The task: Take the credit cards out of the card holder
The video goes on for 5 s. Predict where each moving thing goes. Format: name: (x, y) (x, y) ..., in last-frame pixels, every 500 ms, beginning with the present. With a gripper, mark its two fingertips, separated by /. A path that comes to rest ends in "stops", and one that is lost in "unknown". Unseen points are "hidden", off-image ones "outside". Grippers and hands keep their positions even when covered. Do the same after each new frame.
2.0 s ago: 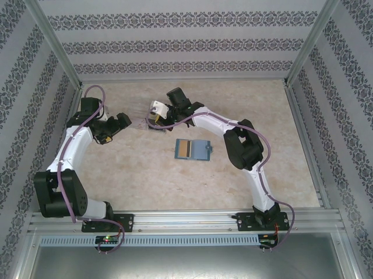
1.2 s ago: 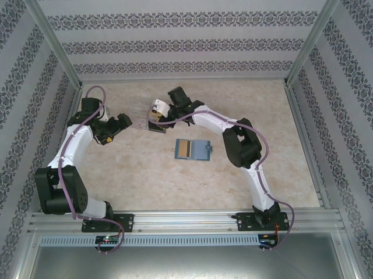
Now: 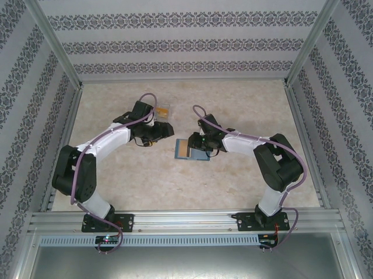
robot's left gripper: (158, 140)/(172, 134) (174, 143)/(183, 140) (176, 147)/(183, 144) (177, 147)/(182, 145) (177, 148)/(181, 146) (181, 143)/(185, 141) (181, 145)/(183, 145) stops

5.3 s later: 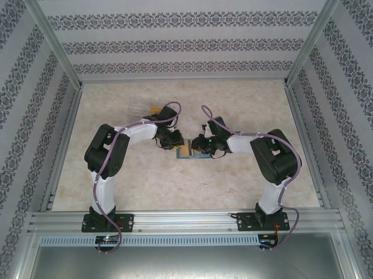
orange card with black stripe: (186, 148) (186, 148) (185, 148) (187, 147) (189, 148) (191, 147) (193, 146) (195, 144) (184, 129) (163, 108) (155, 102)
robot's left gripper: (180, 146)/(183, 145) (180, 147)/(182, 146) (180, 147)/(182, 145) (180, 146)/(186, 144) (182, 147)/(185, 146) (183, 149)/(184, 148) (183, 149)/(184, 148) (178, 145)/(188, 142) (130, 130)/(150, 124) (104, 141)/(125, 134) (104, 144)/(125, 136)
robot's right gripper: (191, 147)/(193, 148) (189, 147)/(191, 148) (190, 148)/(190, 148) (194, 148)/(194, 148) (195, 148)/(195, 148) (194, 148)/(195, 149) (192, 148)/(193, 148) (200, 142)/(200, 142) (188, 128)/(188, 128) (162, 106)/(163, 106) (157, 105)/(157, 105)

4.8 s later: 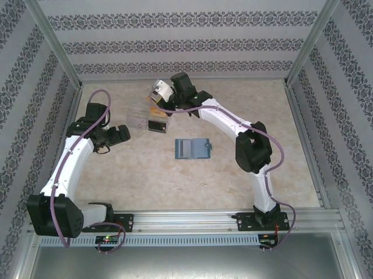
orange card with black stripe: (156, 98) (156, 105) (160, 107) (162, 108) (163, 108) (167, 109) stops
clear acrylic card stand: (149, 117) (149, 116) (152, 116) (154, 116) (154, 116) (159, 115) stops
robot's left gripper: (104, 143)/(125, 135) (104, 144)/(124, 136) (105, 144)/(125, 137) (105, 144)/(125, 137) (105, 144)/(126, 137) (105, 144)/(126, 137) (106, 145)/(126, 138) (106, 145)/(126, 138) (106, 145)/(126, 138) (107, 145)/(127, 138) (114, 145)/(133, 137)
robot's right gripper: (158, 103)/(158, 102) (160, 107)/(160, 107) (163, 110)/(163, 109) (165, 111)/(165, 111) (166, 109)/(166, 109) (169, 110)/(170, 109) (169, 108)/(169, 107) (172, 108)/(173, 108) (172, 109)/(173, 106) (170, 110)/(174, 104) (184, 129)/(195, 124)

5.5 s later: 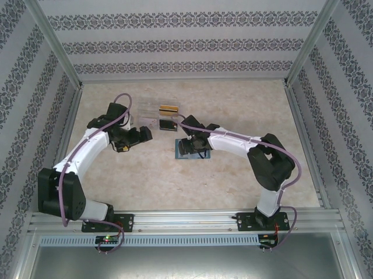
robot's left gripper: (131, 145)/(149, 138) (150, 144)/(167, 136) (153, 145)/(169, 136) (172, 144)/(180, 139) (180, 145)/(186, 142) (180, 146)/(186, 143) (182, 146)/(186, 144) (180, 145)/(180, 145) (185, 146)/(193, 143) (184, 144)/(193, 140) (181, 145)/(185, 143)
robot's right gripper: (182, 150)/(193, 148) (187, 151)/(195, 149) (191, 150)/(196, 148) (192, 149)/(196, 148) (192, 149)/(196, 148) (191, 149)/(196, 148) (191, 149)/(196, 148) (190, 151)/(196, 149) (201, 141)/(208, 140) (200, 140)/(206, 140) (191, 145)/(194, 144)

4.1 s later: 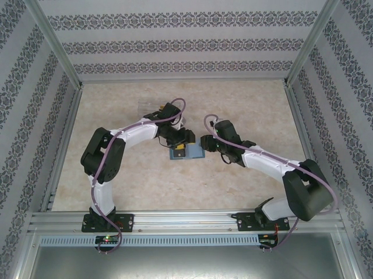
white patterned card: (192, 148) (191, 148) (191, 148) (191, 148) (190, 148) (190, 148) (187, 147) (182, 147) (168, 129) (163, 117) (160, 112)
robot's left gripper: (186, 146)/(195, 143) (182, 144)/(191, 140) (181, 145)/(185, 143) (184, 148)/(187, 146) (185, 147)/(188, 145) (187, 147)/(189, 146) (187, 147)/(189, 146) (183, 146)/(183, 145) (161, 130)/(161, 130) (158, 117)/(158, 117) (156, 113)/(156, 113)
robot's right gripper: (202, 140)/(209, 139) (199, 140)/(205, 140) (192, 145)/(194, 145) (196, 147)/(199, 147) (197, 147)/(199, 147) (197, 147)/(199, 147) (196, 147)/(199, 147) (196, 146)/(199, 146) (188, 136)/(198, 137) (169, 114)/(175, 119) (167, 111)/(172, 116)

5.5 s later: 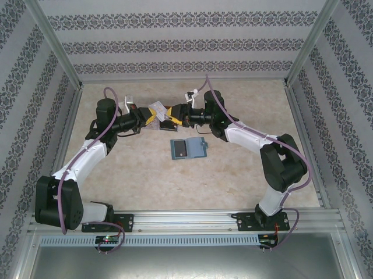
white patterned card: (159, 111) (159, 111) (154, 110) (150, 110) (149, 115) (149, 121) stops
robot's left gripper: (155, 112)/(155, 112) (152, 119)/(154, 114) (110, 139)/(123, 124) (100, 142)/(116, 129) (100, 143)/(116, 130) (102, 143)/(118, 131) (103, 144)/(119, 131) (107, 146)/(122, 133) (127, 147)/(143, 136) (158, 145)/(172, 139) (175, 146)/(180, 143)
robot's right gripper: (166, 114)/(169, 117) (167, 115)/(167, 115) (162, 117)/(162, 117) (151, 116)/(152, 115) (151, 119)/(151, 119) (152, 120)/(152, 119) (153, 121)/(154, 117) (163, 122)/(171, 114) (184, 143)/(193, 142) (184, 145)/(190, 146) (186, 145)/(189, 146)

